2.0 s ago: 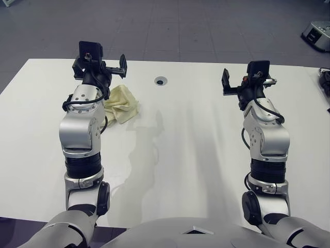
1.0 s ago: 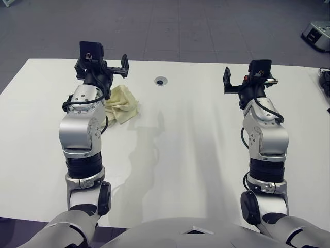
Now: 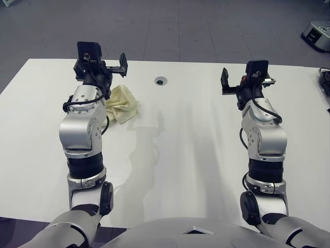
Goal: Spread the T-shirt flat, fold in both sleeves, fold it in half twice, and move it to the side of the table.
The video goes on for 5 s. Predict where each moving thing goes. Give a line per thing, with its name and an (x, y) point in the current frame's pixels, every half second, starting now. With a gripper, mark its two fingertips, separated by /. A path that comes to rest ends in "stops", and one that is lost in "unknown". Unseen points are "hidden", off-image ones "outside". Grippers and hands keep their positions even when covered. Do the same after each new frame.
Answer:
pale yellow T-shirt: (109, 106) (109, 106) (136, 124) (157, 138) stops
left gripper: (80, 53)/(124, 52) (67, 66)/(102, 74) (103, 90)/(135, 102) (133, 110)/(160, 124) (133, 111)/(152, 126) (134, 112)/(143, 128) (135, 116)/(136, 132) (136, 128)/(136, 140) (139, 130)/(139, 133) (142, 115)/(142, 118) (141, 113)/(141, 116)
right gripper: (224, 68)/(265, 69) (223, 68)/(263, 69) (198, 101)/(226, 92) (178, 128)/(197, 111) (180, 128)/(200, 112) (182, 129)/(202, 113) (184, 130)/(204, 114) (183, 130)/(203, 114) (182, 132)/(202, 116) (178, 141)/(194, 124) (178, 144)/(191, 134)

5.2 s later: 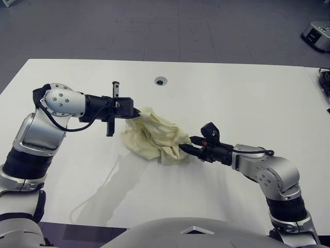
pale yellow T-shirt: (156, 136) (158, 132) (162, 123) (164, 121) (167, 127) (168, 129) (168, 129) (168, 129) (165, 100) (163, 72) (168, 78)
left gripper: (141, 112)/(140, 115) (135, 103)/(135, 106) (134, 89)/(135, 92) (141, 96)/(141, 99) (149, 116)/(149, 119) (152, 124)/(151, 127) (152, 124)/(151, 127) (152, 124)/(151, 128) (141, 76)/(141, 80) (131, 29)/(132, 32) (135, 59)/(136, 62)
right gripper: (178, 145)/(189, 137) (188, 131)/(194, 127) (196, 114)/(200, 110) (199, 116)/(203, 109) (203, 129)/(206, 119) (202, 138)/(205, 128) (197, 145)/(201, 137) (193, 152)/(198, 146) (203, 95)/(207, 91) (213, 38)/(215, 35) (213, 66)/(215, 63)

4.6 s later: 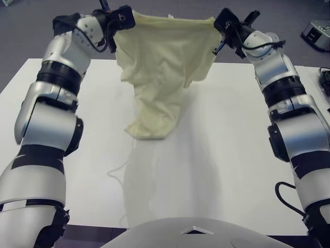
pale yellow T-shirt: (163, 67) (169, 81) (176, 96) (182, 128) (184, 142) (184, 144) (184, 144) (184, 144) (181, 143) stops
left gripper: (129, 19)/(130, 22) (137, 69)/(138, 72) (145, 118)/(145, 121) (145, 163)/(144, 166) (134, 148)/(136, 160) (108, 134)/(123, 148) (113, 139)/(125, 147) (114, 141)/(120, 146) (112, 143)/(113, 145) (112, 140)/(114, 141) (138, 141)/(140, 144)
right gripper: (215, 26)/(217, 24) (212, 76)/(214, 73) (209, 125)/(211, 122) (216, 175)/(218, 172) (223, 161)/(225, 150) (211, 133)/(223, 113) (209, 129)/(225, 105) (209, 130)/(225, 106) (211, 131)/(227, 109) (217, 134)/(235, 113) (217, 132)/(236, 112)

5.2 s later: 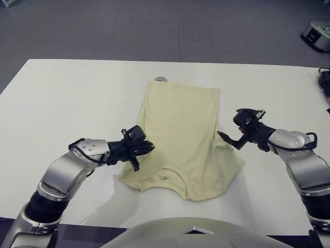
left gripper: (153, 144)/(155, 147) (125, 116)/(137, 125) (116, 115)/(140, 129) (120, 109)/(150, 122) (85, 68)/(114, 73) (85, 73)/(114, 77) (84, 75)/(114, 80) (85, 80)/(115, 84) (95, 81)/(124, 87) (101, 108)/(126, 124) (125, 152)/(133, 181)
right gripper: (217, 131)/(236, 111) (220, 132)/(240, 112) (231, 141)/(252, 121) (231, 154)/(252, 138) (233, 169)/(246, 159) (236, 163)/(242, 159) (244, 154)/(247, 152) (226, 145)/(230, 143) (204, 143)/(209, 140) (214, 148)/(222, 133) (230, 188)/(229, 159)

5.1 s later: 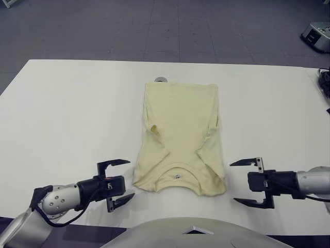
pale yellow T-shirt: (180, 139) (180, 139) (180, 140) (181, 154) (180, 144) (178, 134) (176, 124) (177, 124) (176, 121) (176, 121) (175, 124)
left gripper: (130, 162)/(135, 193) (140, 168)/(140, 184) (141, 178)/(140, 182) (142, 197)/(141, 200) (141, 162)/(141, 166) (139, 127)/(140, 131) (137, 92)/(139, 97) (139, 95)/(141, 99) (124, 74)/(131, 80) (141, 109)/(145, 130) (142, 102)/(143, 128)
right gripper: (234, 198)/(229, 165) (219, 192)/(218, 172) (220, 186)/(220, 181) (229, 203)/(229, 199) (224, 168)/(224, 163) (219, 132)/(220, 127) (213, 97)/(216, 91) (205, 103)/(208, 99) (207, 81)/(213, 73) (203, 104)/(209, 84) (195, 130)/(194, 104)

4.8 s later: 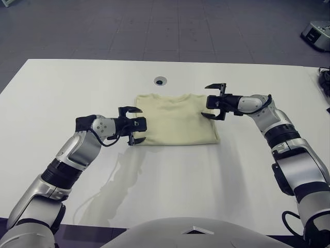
pale yellow T-shirt: (176, 120) (174, 130) (174, 130) (167, 132) (164, 134) (163, 134) (163, 134) (163, 134) (163, 134) (165, 138) (173, 154)
left gripper: (143, 111)/(146, 137) (141, 87)/(139, 114) (126, 71)/(136, 101) (111, 64)/(127, 97) (133, 125)/(140, 160) (142, 154)/(143, 181) (142, 161)/(142, 172) (142, 167)/(142, 170) (143, 166)/(142, 169) (144, 171)/(144, 175) (148, 192)/(147, 195)
right gripper: (201, 113)/(205, 88) (186, 157)/(177, 129) (205, 138)/(202, 110) (201, 150)/(194, 124) (199, 148)/(199, 117) (199, 152)/(203, 120) (207, 172)/(205, 141) (204, 179)/(197, 155) (196, 166)/(193, 157) (199, 168)/(198, 164) (211, 189)/(209, 185)

